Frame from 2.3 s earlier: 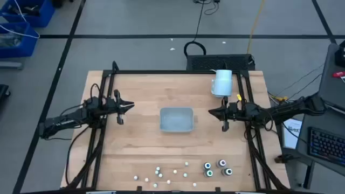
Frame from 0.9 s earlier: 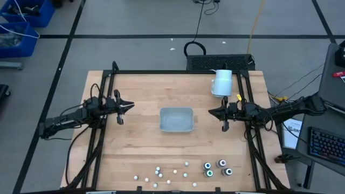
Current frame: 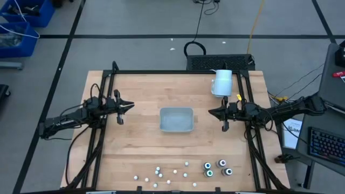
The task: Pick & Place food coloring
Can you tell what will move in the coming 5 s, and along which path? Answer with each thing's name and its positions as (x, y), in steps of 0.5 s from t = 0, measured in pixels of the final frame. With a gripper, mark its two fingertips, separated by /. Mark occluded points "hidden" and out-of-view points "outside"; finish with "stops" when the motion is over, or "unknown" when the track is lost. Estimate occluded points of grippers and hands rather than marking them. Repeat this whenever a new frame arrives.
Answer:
robot's right gripper: (209, 112)/(209, 112) (209, 112)/(209, 112) (209, 112)/(209, 112) (209, 112)/(209, 112) (209, 112)/(209, 112) (209, 111)/(209, 111) (209, 106)/(209, 106) (215, 104)/(215, 104) (225, 138)/(225, 138) (231, 163)/(231, 162) (231, 177)/(230, 169)

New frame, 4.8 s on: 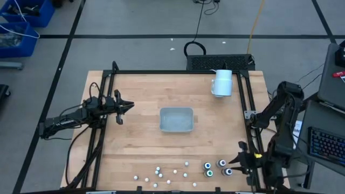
robot's right gripper: (230, 169)/(229, 164) (230, 178)/(230, 171) (229, 175)/(229, 167) (228, 174)/(228, 167) (228, 174)/(228, 168) (228, 174)/(228, 168) (231, 178)/(231, 174) (231, 176)/(231, 171) (228, 174)/(227, 169) (227, 175)/(227, 166) (224, 175)/(225, 165)

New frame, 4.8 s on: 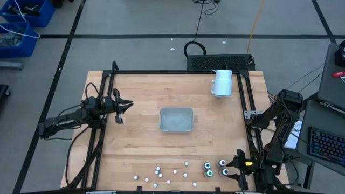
black-capped food coloring bottle: (224, 172) (224, 171) (224, 171) (224, 171) (224, 171) (225, 167) (223, 148) (222, 129) (202, 114) (173, 105) (168, 111)
robot's right gripper: (226, 176)/(226, 166) (223, 175)/(224, 166) (223, 176)/(223, 167) (224, 175)/(224, 165) (224, 174)/(224, 166) (226, 173)/(225, 169) (232, 167)/(231, 163) (227, 132)/(227, 128) (202, 111)/(202, 106) (172, 106)/(172, 101) (164, 111)/(165, 107)

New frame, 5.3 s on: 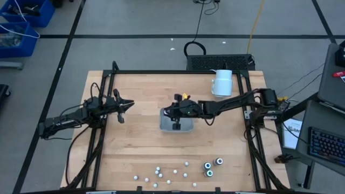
robot's right gripper: (163, 112)/(164, 108) (164, 112)/(165, 109) (163, 114)/(163, 110) (160, 114)/(161, 109) (158, 114)/(159, 106) (176, 108)/(177, 99) (204, 129)/(203, 122) (207, 133)/(206, 127) (208, 132)/(206, 126) (209, 134)/(208, 127) (221, 141)/(219, 136)

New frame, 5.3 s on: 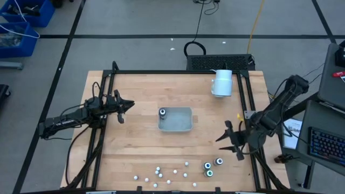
purple-capped food coloring bottle: (218, 162) (218, 162) (218, 162) (217, 161) (217, 160) (215, 156) (208, 140) (195, 127) (182, 124) (175, 123) (167, 121)
robot's right gripper: (219, 149)/(216, 141) (223, 160)/(218, 151) (220, 165)/(215, 156) (218, 167)/(214, 158) (217, 165)/(214, 159) (214, 159)/(212, 155) (208, 140)/(207, 135) (193, 128)/(193, 123) (174, 124)/(174, 120) (164, 125)/(164, 121) (163, 122)/(162, 117)

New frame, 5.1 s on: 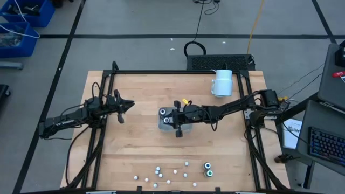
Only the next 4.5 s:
robot's right gripper: (162, 121)/(162, 116) (160, 120)/(161, 116) (159, 119)/(160, 115) (160, 120)/(160, 115) (159, 121)/(159, 117) (158, 122)/(159, 116) (158, 120)/(159, 111) (176, 125)/(177, 116) (195, 134)/(195, 126) (201, 130)/(201, 124)

